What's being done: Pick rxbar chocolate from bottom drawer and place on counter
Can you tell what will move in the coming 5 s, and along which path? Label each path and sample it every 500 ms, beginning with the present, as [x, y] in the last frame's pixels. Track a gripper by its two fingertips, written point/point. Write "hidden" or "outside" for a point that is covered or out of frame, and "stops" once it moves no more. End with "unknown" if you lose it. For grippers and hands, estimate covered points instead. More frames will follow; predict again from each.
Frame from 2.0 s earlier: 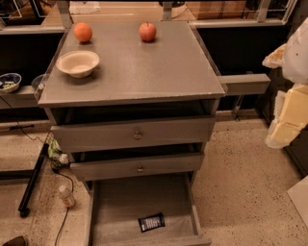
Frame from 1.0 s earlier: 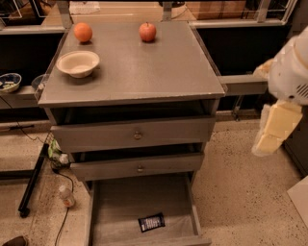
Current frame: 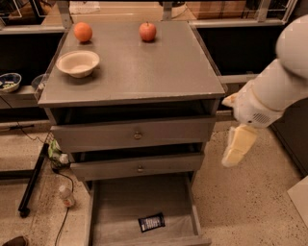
robot gripper: [228, 163]/[224, 102] [222, 169]/[218, 111] [215, 181]/[212, 122] [206, 194]/[205, 134] [199, 200]/[199, 140] [192, 203]/[194, 146] [185, 204]/[187, 151] [181, 206]/[184, 153] [170, 208]/[174, 158] [171, 209]/[175, 159] [171, 213]/[174, 163]

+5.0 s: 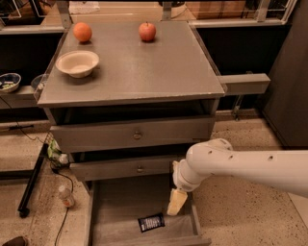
robot gripper: [171, 213]/[174, 163] [173, 216]/[172, 166] [174, 217]/[171, 168] [170, 220]/[168, 172] [167, 222]/[164, 176] [165, 225]/[161, 181] [163, 229]/[159, 186] [162, 230]/[158, 188] [160, 231]/[158, 191] [160, 231]/[158, 192] [159, 234]/[155, 195]

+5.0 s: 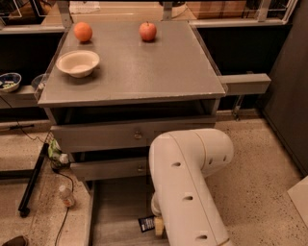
dark rxbar chocolate bar: [152, 222] [152, 222] [152, 222] [152, 222] [152, 222] [152, 222] [152, 222] [152, 216] [152, 217] [153, 216] [154, 212]
robot gripper: [159, 234]/[155, 195] [154, 235]/[153, 198] [155, 236]/[154, 201] [156, 236]/[154, 203] [155, 234]/[154, 208] [155, 232]/[154, 211] [155, 231]/[154, 212] [154, 223]/[153, 211] [154, 224]/[153, 212] [155, 222]/[154, 211] [156, 218]/[156, 208]

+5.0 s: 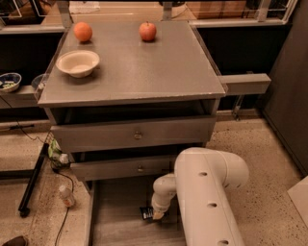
dark rxbar chocolate bar: [154, 212] [160, 208] [168, 205] [177, 202] [178, 201] [184, 195] [186, 193] [188, 188] [190, 182] [193, 178] [199, 172]
robot gripper: [156, 218]/[156, 208] [162, 214]/[162, 204] [170, 211]/[170, 200] [178, 209]/[178, 197] [179, 208]/[179, 196] [185, 204]/[185, 191] [187, 202]/[187, 188] [189, 198]/[189, 184] [192, 192]/[191, 178] [194, 189]/[194, 175] [199, 184]/[199, 168]

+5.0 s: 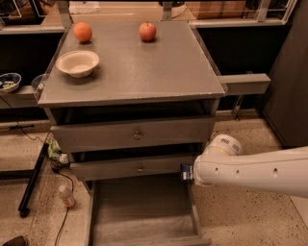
dark rxbar chocolate bar: [199, 172] [207, 165] [213, 157] [216, 154] [220, 148] [222, 142] [222, 133] [221, 126] [220, 119] [216, 106] [210, 93]
robot gripper: [199, 184]/[199, 168] [208, 177]/[208, 161] [215, 170]/[214, 152] [216, 166]/[216, 149] [220, 159]/[220, 143] [222, 153]/[222, 137] [224, 144]/[223, 127] [223, 137]/[222, 120] [222, 130]/[221, 113] [218, 116]/[217, 100] [213, 101]/[211, 86]

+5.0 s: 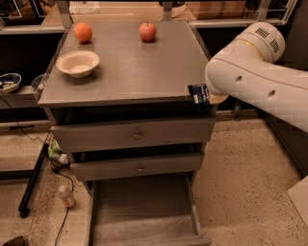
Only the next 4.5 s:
dark rxbar chocolate bar: [210, 93] [210, 85] [210, 76] [207, 65] [203, 68] [197, 72] [192, 76] [188, 79] stops
robot gripper: [213, 101]/[211, 86] [213, 93]/[211, 77] [214, 85]/[210, 68] [211, 74]/[206, 57] [207, 76]/[202, 59] [201, 80]/[196, 62] [195, 83]/[190, 66] [192, 85]/[185, 69] stops

